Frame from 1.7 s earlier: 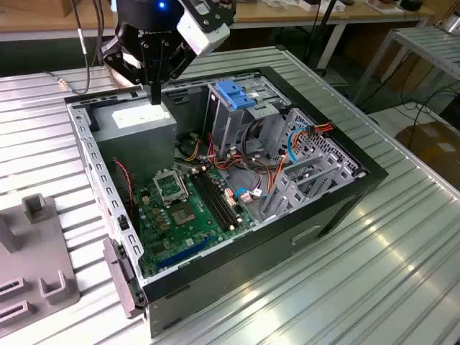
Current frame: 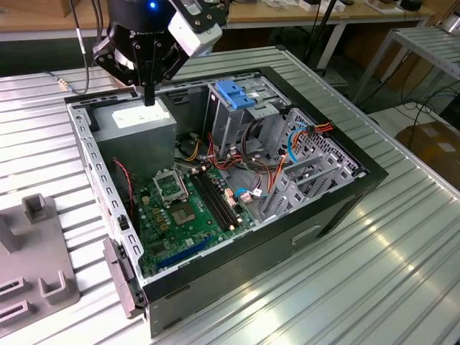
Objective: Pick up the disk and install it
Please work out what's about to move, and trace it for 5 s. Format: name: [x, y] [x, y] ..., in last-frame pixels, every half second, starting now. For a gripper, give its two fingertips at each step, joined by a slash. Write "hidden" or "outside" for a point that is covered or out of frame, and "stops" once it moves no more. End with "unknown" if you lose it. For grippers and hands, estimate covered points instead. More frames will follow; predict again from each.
gripper: [149, 105]/[149, 105] [148, 105]/[148, 105] [147, 105]/[147, 105] [146, 105]/[146, 105] [145, 105]/[145, 105] [144, 106]/[144, 106] [143, 106]/[143, 106] [142, 106]/[142, 106] [140, 107]/[140, 107] [136, 107]/[136, 107] [128, 107]/[128, 107]

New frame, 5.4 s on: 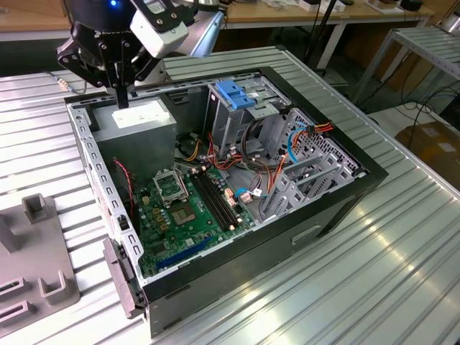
gripper: [123, 107]/[123, 107] [117, 108]/[117, 108] [107, 109]/[107, 109] [100, 110]/[100, 110] [100, 110]/[100, 110] [100, 110]/[100, 110] [94, 111]/[94, 111] [85, 112]/[85, 112] [77, 114]/[77, 114] [69, 116]/[69, 116] [61, 117]/[61, 117]

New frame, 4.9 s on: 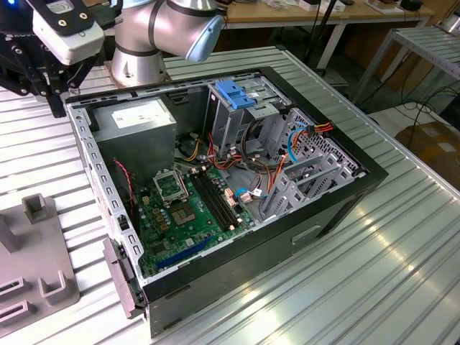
gripper: [62, 117]/[62, 117] [53, 119]/[53, 119] [38, 121]/[37, 122] [26, 124]/[26, 124] [13, 126]/[13, 126] outside outside outside outside outside outside

